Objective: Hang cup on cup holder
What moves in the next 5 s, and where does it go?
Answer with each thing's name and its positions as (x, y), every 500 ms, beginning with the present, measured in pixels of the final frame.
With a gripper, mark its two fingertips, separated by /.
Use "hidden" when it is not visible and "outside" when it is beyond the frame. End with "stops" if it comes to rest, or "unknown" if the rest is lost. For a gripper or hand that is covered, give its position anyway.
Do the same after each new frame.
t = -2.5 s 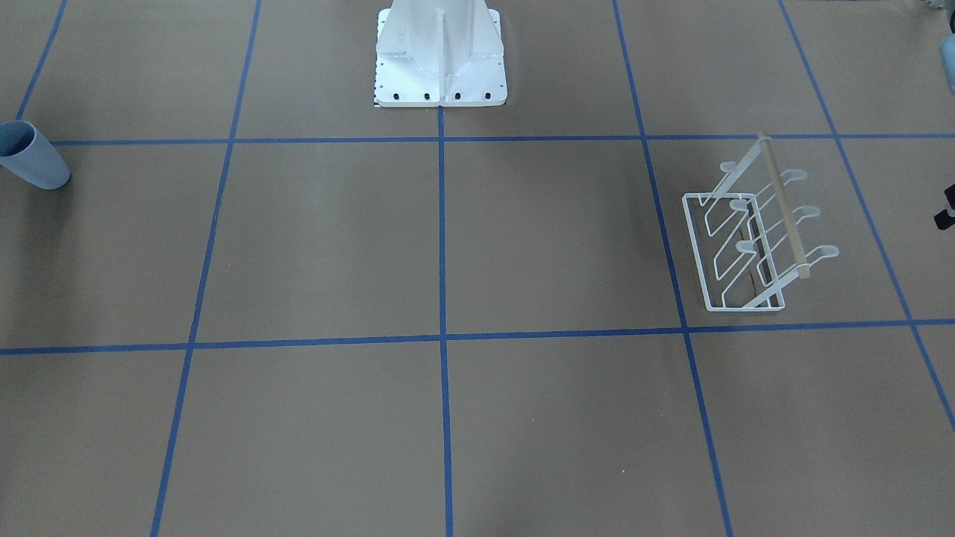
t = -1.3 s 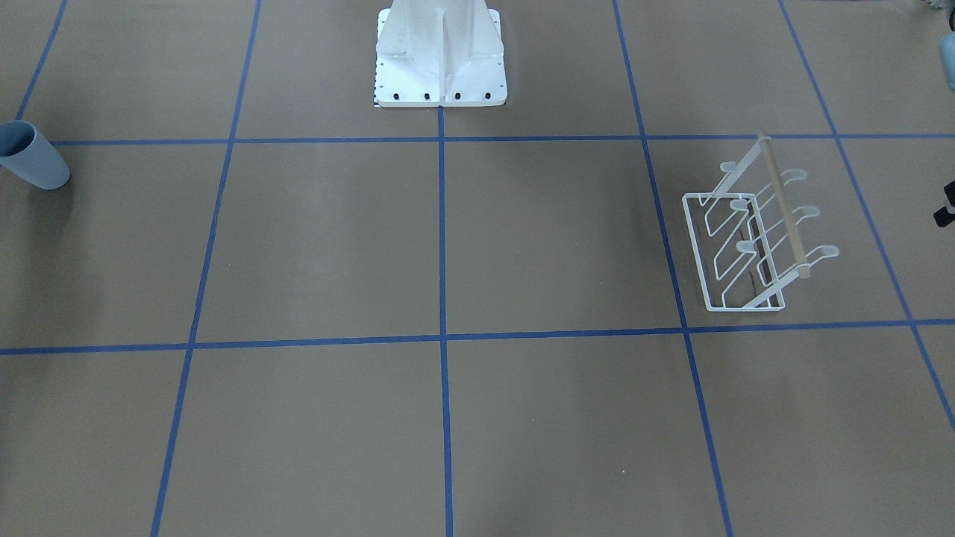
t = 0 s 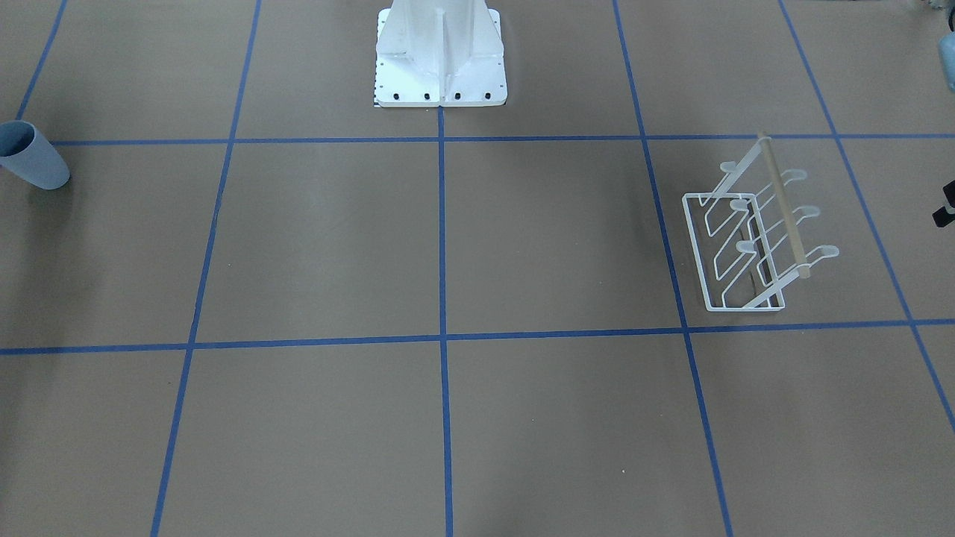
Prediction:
light blue cup: (31, 155) (31, 155) (31, 155) (31, 155) (31, 155) (31, 155) (31, 155) (31, 154) (31, 152) (62, 190) (95, 231)
robot's left gripper: outside/(944, 223) outside/(944, 223) outside/(943, 223) outside/(938, 225) outside/(936, 223) outside/(933, 224) outside/(925, 220) outside/(923, 219) outside/(923, 220) (953, 237)/(897, 231) (858, 269)/(804, 262)
robot's right gripper: outside outside outside (9, 149)/outside (15, 145)/outside (16, 144)/outside (21, 147)/outside (15, 156)/outside (2, 159)/outside (18, 182)/(16, 183) (70, 237)/(68, 238)

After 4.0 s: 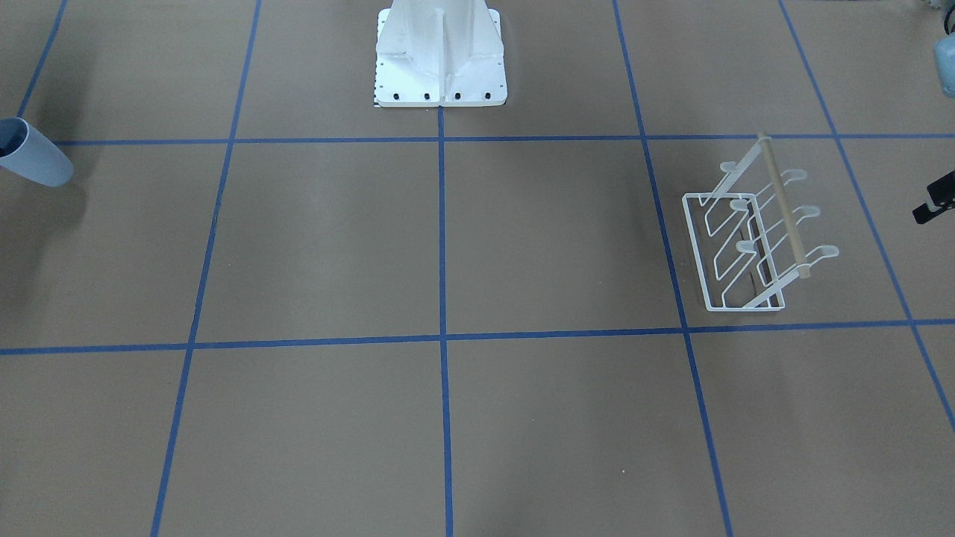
light blue cup: (31, 152) (64, 193) (97, 233) (128, 264) (208, 255) (291, 244) (358, 222) (392, 185) (419, 147) (435, 119) (435, 105)
robot's left gripper: outside/(923, 220) (949, 239)/(893, 232) (853, 271)/(799, 264) (802, 287)/(746, 282) (762, 287)/(708, 283) (694, 283)/(650, 276) (638, 266)/(604, 253) (582, 223)/(556, 204) (541, 193)/(519, 170) (519, 160)/(501, 135) (503, 137)/(492, 110)
robot's right gripper: (1, 159)/outside (20, 186)/(18, 187) (73, 239)/(71, 240) (104, 262)/(102, 263) (192, 278)/(190, 278) (279, 254)/(277, 255) (334, 229)/(333, 230) (377, 184)/(376, 185) (401, 149)/(400, 150) (416, 129)/(416, 130) (419, 114)/(419, 116)

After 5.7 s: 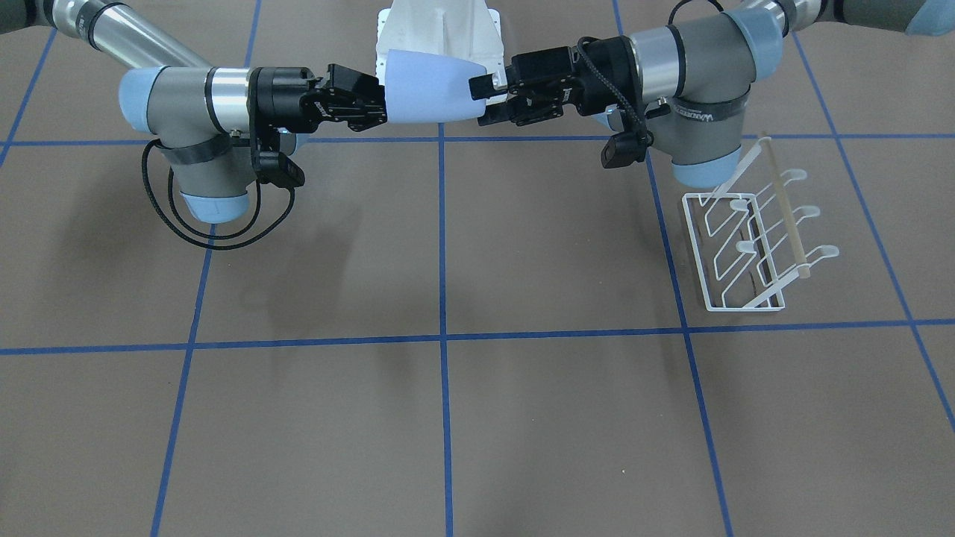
light blue cup: (434, 87) (434, 85) (434, 84) (434, 82) (447, 101) (460, 121) (512, 175) (614, 272) (680, 259) (729, 217) (740, 219)
robot's left gripper: (478, 117)/(470, 91) (473, 106)/(467, 79) (468, 102)/(461, 76) (463, 96)/(457, 72) (461, 91)/(456, 70) (475, 112)/(471, 87) (533, 199)/(519, 171) (647, 275)/(620, 260) (715, 261)/(669, 257) (767, 202)/(714, 200) (782, 203)/(729, 201)
robot's right gripper: (419, 103)/(420, 104) (420, 101)/(420, 102) (420, 97)/(421, 99) (421, 97)/(421, 98) (394, 89)/(404, 112) (323, 113)/(340, 155) (253, 197)/(246, 244) (150, 300)/(112, 336) (44, 349)/outside outside outside

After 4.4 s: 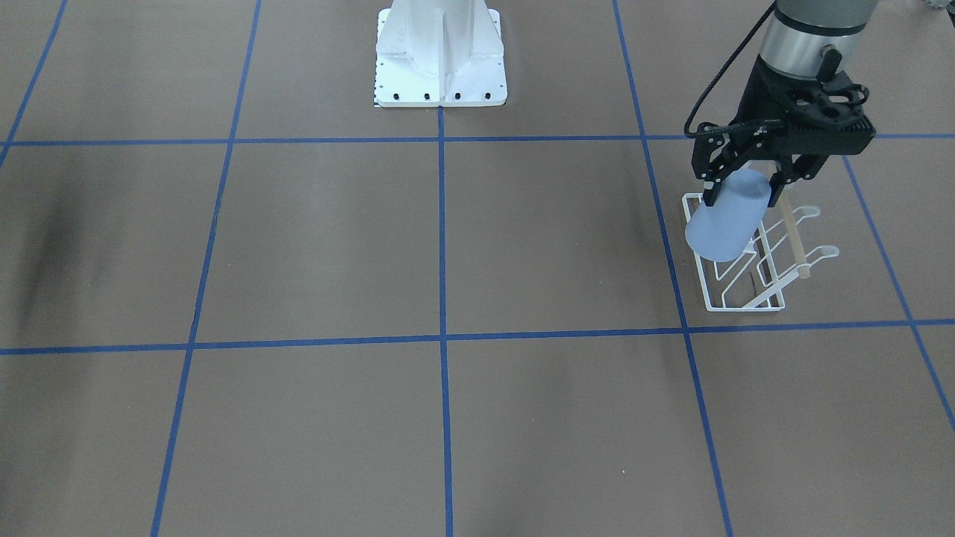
light blue cup: (728, 216) (739, 218) (743, 223) (744, 231) (746, 238) (748, 246) (745, 251) (734, 258) (724, 264) stops
robot's left gripper: (763, 205)/(709, 204) (783, 201)/(729, 199) (779, 211)/(729, 210) (780, 223)/(730, 221) (784, 227)/(735, 226) (785, 237)/(737, 237) (782, 246)/(735, 244) (787, 245)/(726, 242) (822, 245)/(756, 238) (954, 259)/(878, 243) outside/(954, 240)

